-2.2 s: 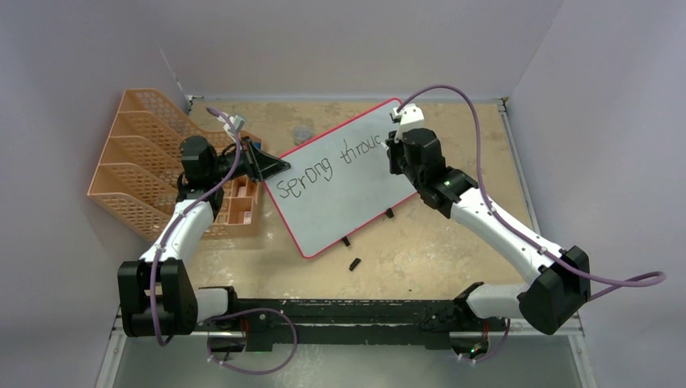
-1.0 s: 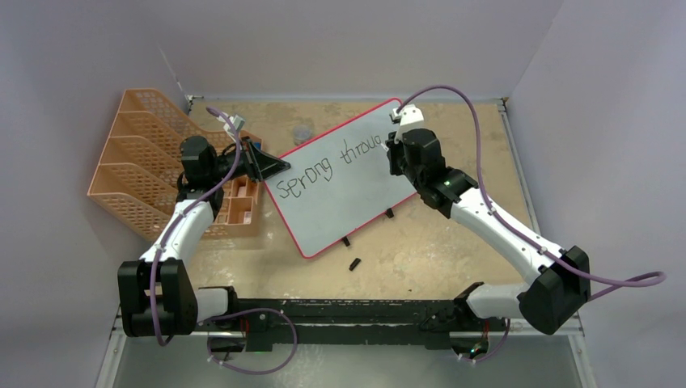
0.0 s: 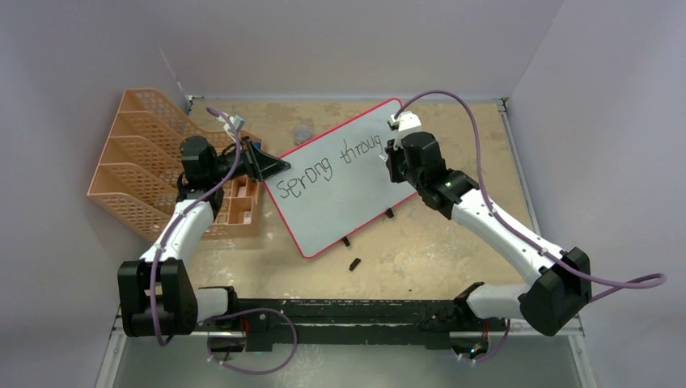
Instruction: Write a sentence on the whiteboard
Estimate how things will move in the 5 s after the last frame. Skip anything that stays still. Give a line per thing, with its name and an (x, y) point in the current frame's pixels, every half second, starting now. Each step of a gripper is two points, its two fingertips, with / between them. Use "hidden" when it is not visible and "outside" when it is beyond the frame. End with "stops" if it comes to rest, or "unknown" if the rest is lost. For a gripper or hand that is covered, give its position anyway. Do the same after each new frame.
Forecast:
white marker pen: (390, 161) (392, 154) (394, 144) (392, 139) (389, 136) (390, 139) (393, 147) (394, 147) stops
robot's right gripper: (388, 162)/(389, 161) (389, 156)/(391, 156) (396, 144)/(397, 143) (392, 135)/(394, 134) (389, 136)/(390, 136) (390, 138)/(391, 138) (392, 149)/(394, 148) (395, 146)/(396, 146) stops

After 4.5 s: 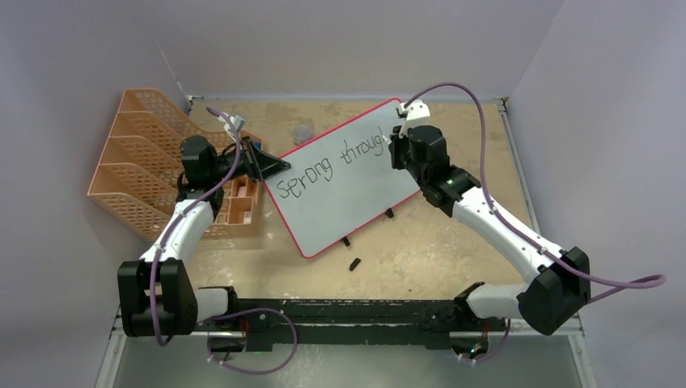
white marker pen: (392, 144) (394, 141) (394, 141) (398, 146) (403, 143) (380, 174) (356, 206) (338, 228) (332, 229) (328, 226) (327, 225)
robot's right gripper: (392, 144)/(393, 144) (394, 141)/(395, 141) (394, 142)/(396, 141) (397, 149)/(398, 149) (403, 143)/(404, 143) (372, 180)/(373, 179) (350, 213)/(351, 212) (336, 229)/(337, 228) (329, 230)/(331, 229) (326, 226)/(328, 225) (325, 225)/(327, 224)

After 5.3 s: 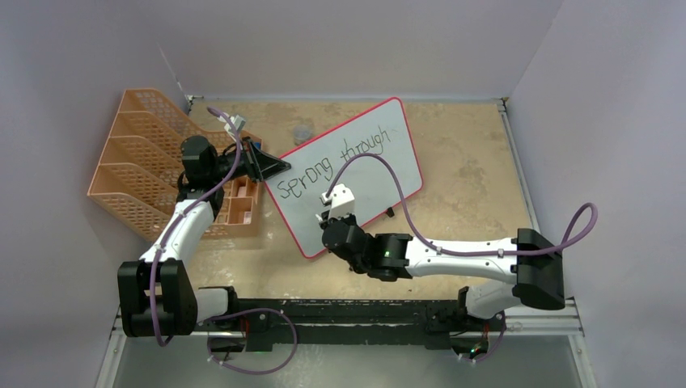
white marker pen: (326, 224) (327, 224) (330, 223) (328, 222) (328, 220) (328, 220) (328, 222) (328, 224) (330, 223) (334, 215) (334, 211)
robot's right gripper: (325, 225)/(326, 224) (327, 225)/(329, 225) (332, 223)/(333, 223) (329, 222)/(330, 221) (328, 221)/(329, 221) (329, 220)/(330, 219) (328, 221)/(329, 220) (329, 226)/(330, 226) (332, 228)/(333, 228) (334, 216)/(335, 216) (334, 208)/(336, 208)

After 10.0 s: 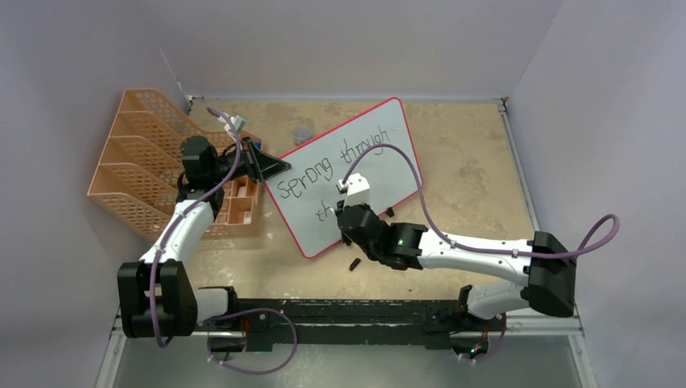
white marker pen: (339, 217) (345, 218) (348, 216) (347, 215) (348, 215) (350, 214) (352, 210) (350, 211) (348, 212) (346, 214) (348, 219)
robot's right gripper: (340, 216)/(341, 216) (344, 222)/(346, 221) (349, 213)/(350, 213) (346, 215)/(347, 214) (347, 214)/(348, 214) (351, 212)/(352, 211) (353, 208)/(354, 208) (352, 207)/(353, 206) (347, 208)/(348, 208) (345, 213)/(346, 213) (348, 219)/(349, 218)

